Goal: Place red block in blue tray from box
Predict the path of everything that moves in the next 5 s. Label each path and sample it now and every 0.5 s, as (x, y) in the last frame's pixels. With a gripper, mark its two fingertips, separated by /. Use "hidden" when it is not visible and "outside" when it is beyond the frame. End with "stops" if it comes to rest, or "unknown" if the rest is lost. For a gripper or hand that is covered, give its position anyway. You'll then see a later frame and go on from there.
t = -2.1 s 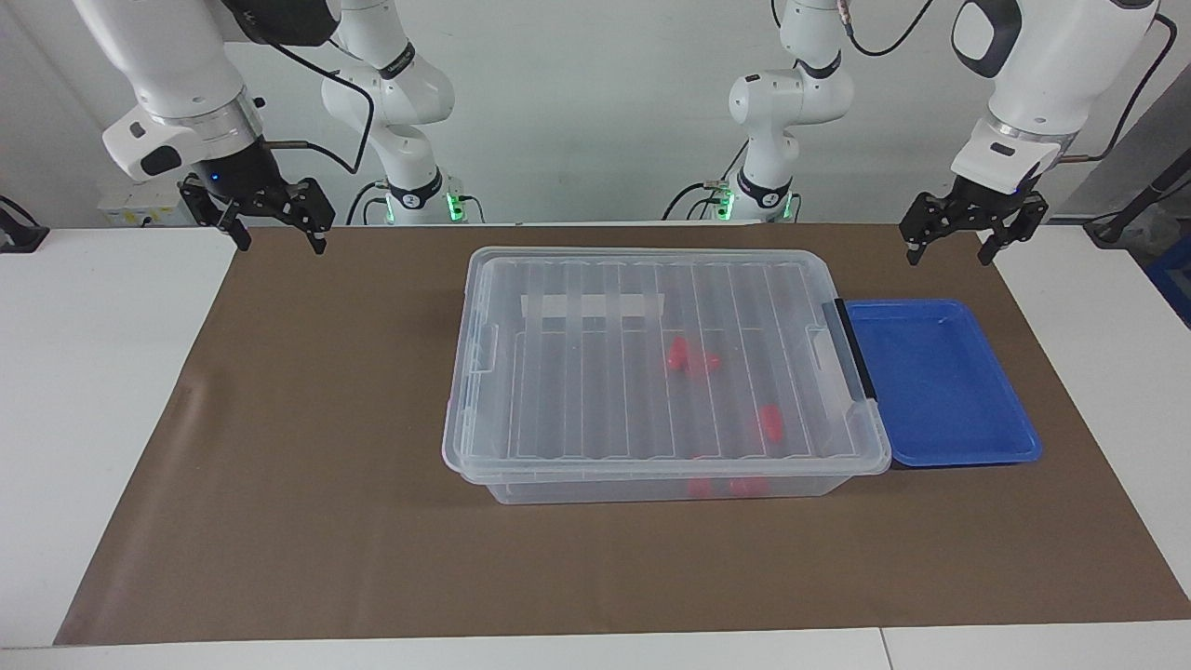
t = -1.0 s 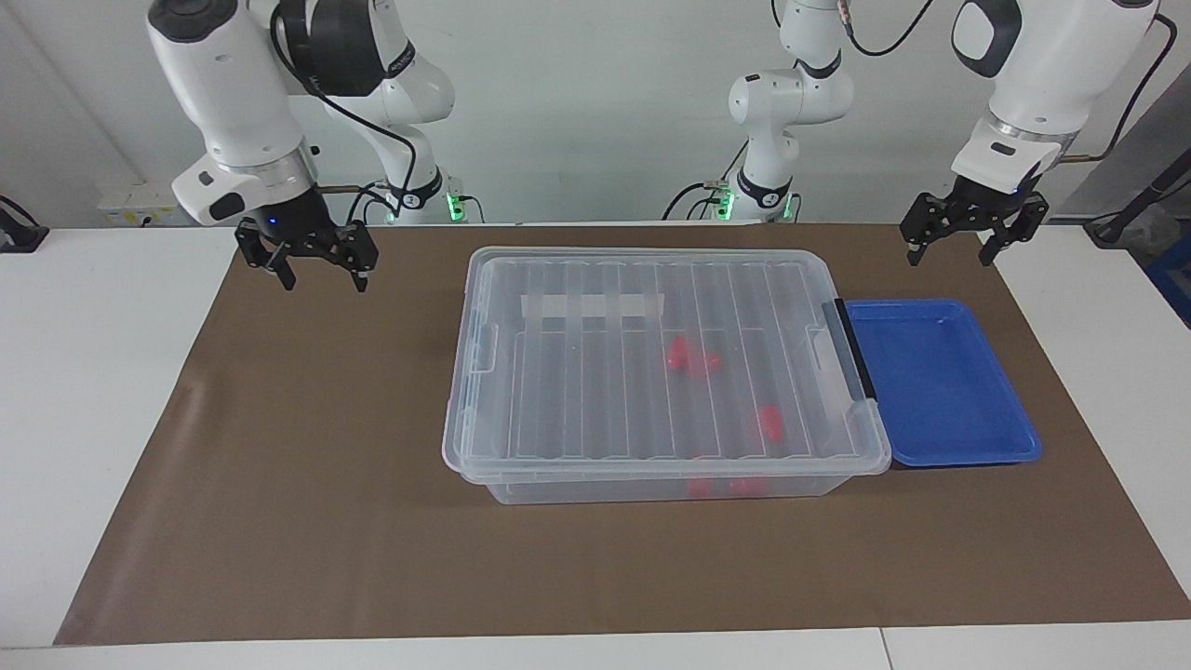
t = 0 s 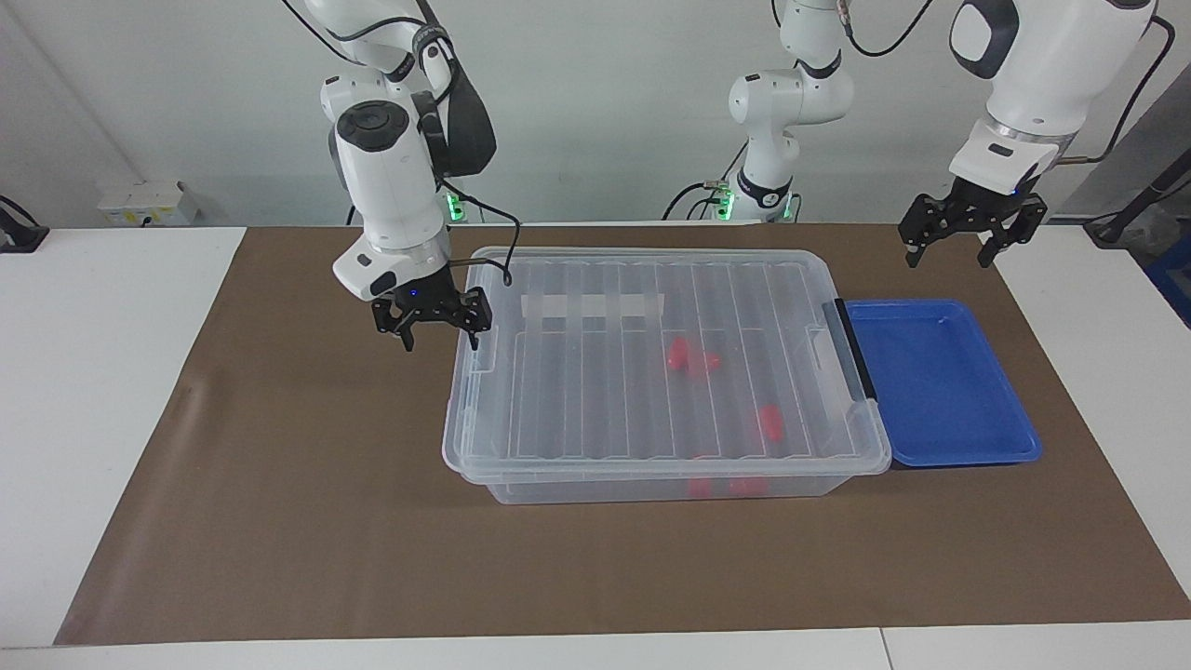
clear plastic lid: (659, 361) (659, 361) (647, 361) (604, 361) (552, 361) (523, 361) (499, 361) stops
robot's left gripper: (917, 261)/(984, 260) (913, 262)/(980, 261) (894, 268)/(960, 264) (863, 280)/(924, 269) (819, 297)/(876, 285) (787, 329)/(840, 317) (747, 370)/(798, 357) (738, 389)/(787, 378) (740, 408)/(790, 398) (741, 422)/(791, 414) (747, 427)/(779, 422)
robot's right gripper: (412, 346)/(472, 346) (417, 354)/(476, 354) (394, 358)/(453, 360) (350, 366)/(410, 367) (301, 367)/(362, 365) (270, 364)/(331, 361) (249, 364)/(311, 360) (248, 360)/(310, 356) (258, 322)/(322, 321) (290, 293)/(355, 295) (264, 259)/(333, 261)

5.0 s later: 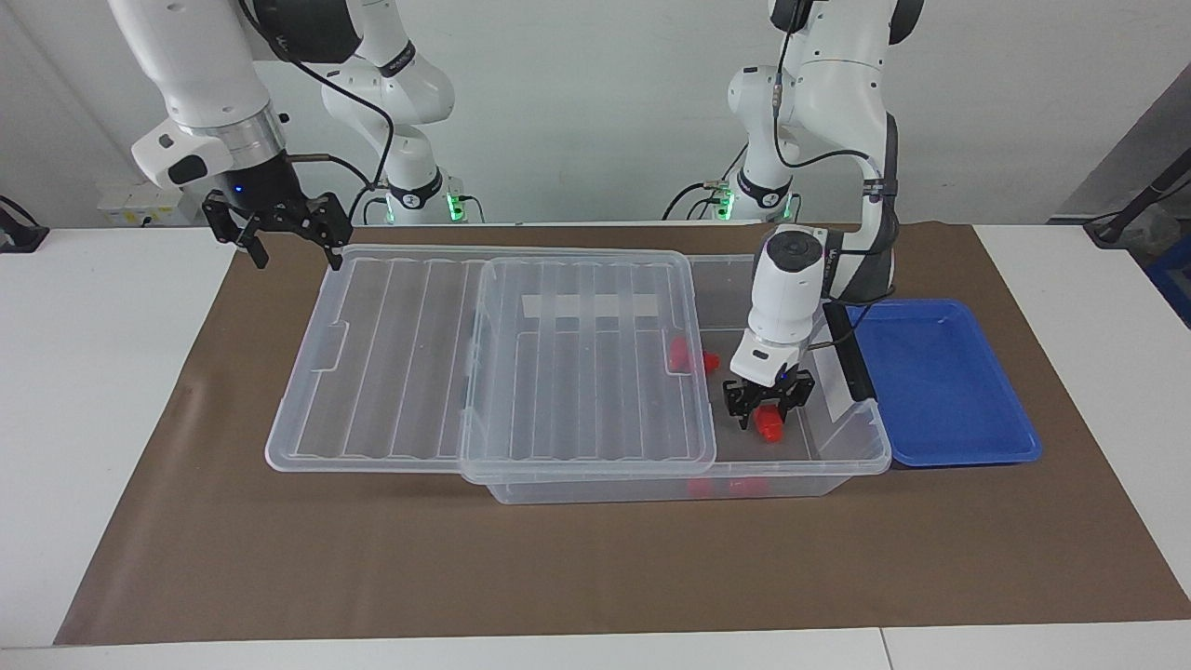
clear plastic lid: (499, 361) (499, 361) (499, 361) (499, 361) (499, 361) (499, 361) (499, 361) (503, 361) (527, 361) (577, 361) (617, 361)
red block: (769, 423) (769, 420) (790, 392) (835, 336) (942, 298) (963, 329) (959, 346) (941, 359) (918, 375) (906, 386) (904, 387)
robot's left gripper: (748, 427)/(779, 422) (756, 425)/(775, 422) (778, 397)/(797, 392) (810, 328)/(831, 323) (946, 289)/(970, 289) (967, 324)/(990, 325) (944, 345)/(964, 345) (919, 361)/(938, 360) (908, 373)/(926, 372) (896, 383)/(914, 382) (896, 385)/(915, 385)
robot's right gripper: (263, 258)/(333, 260) (256, 242)/(325, 245) (250, 240)/(320, 244) (245, 244)/(314, 249) (237, 265)/(297, 270) (250, 329)/(254, 330) (269, 356)/(270, 356) (278, 367)/(278, 368) (320, 369)/(321, 369) (374, 365)/(375, 365) (418, 358)/(419, 358)

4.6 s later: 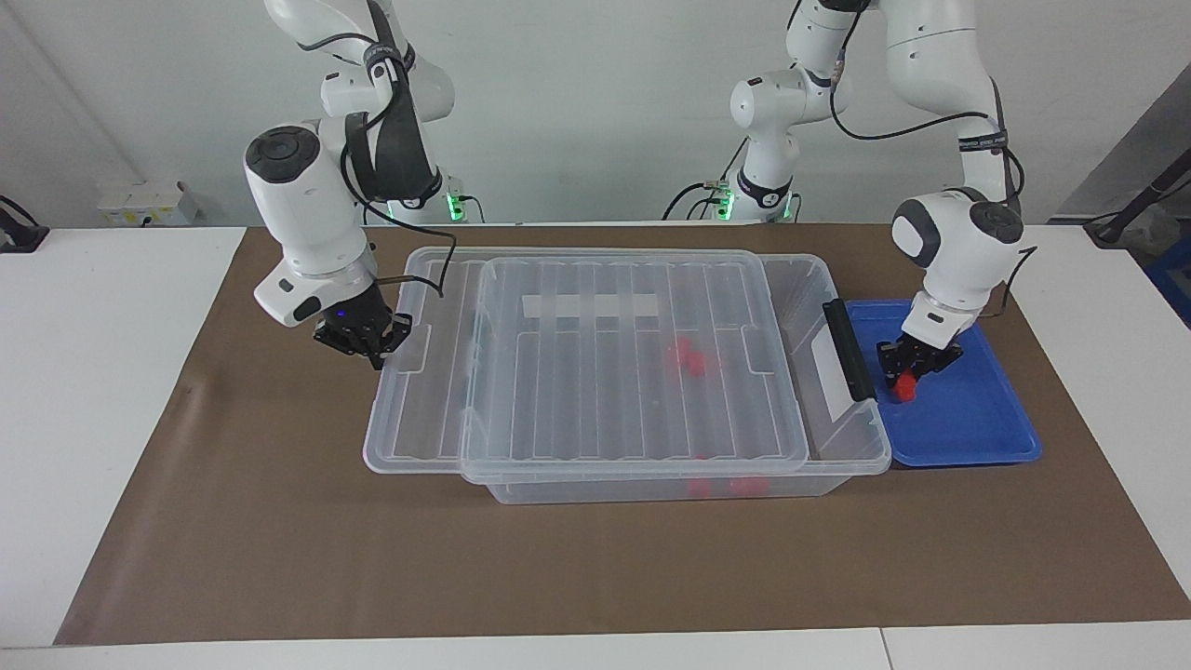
clear plastic lid: (586, 361) (625, 361) (652, 361) stops
robot's left gripper: (896, 384)/(913, 383) (896, 385)/(914, 385) (883, 380)/(933, 381) (908, 366)/(962, 369) (927, 335)/(986, 339) (928, 313)/(992, 318) (914, 252)/(983, 261) (888, 255)/(957, 263) (893, 258)/(961, 265) (888, 264)/(954, 271) (884, 269)/(950, 276)
robot's right gripper: (383, 364)/(384, 364) (426, 357)/(427, 357) (447, 351)/(447, 351) (449, 351)/(450, 351) (450, 351)/(451, 351) (450, 350)/(451, 350) (395, 337)/(396, 337) (320, 310)/(357, 311) (274, 254)/(342, 258) stops

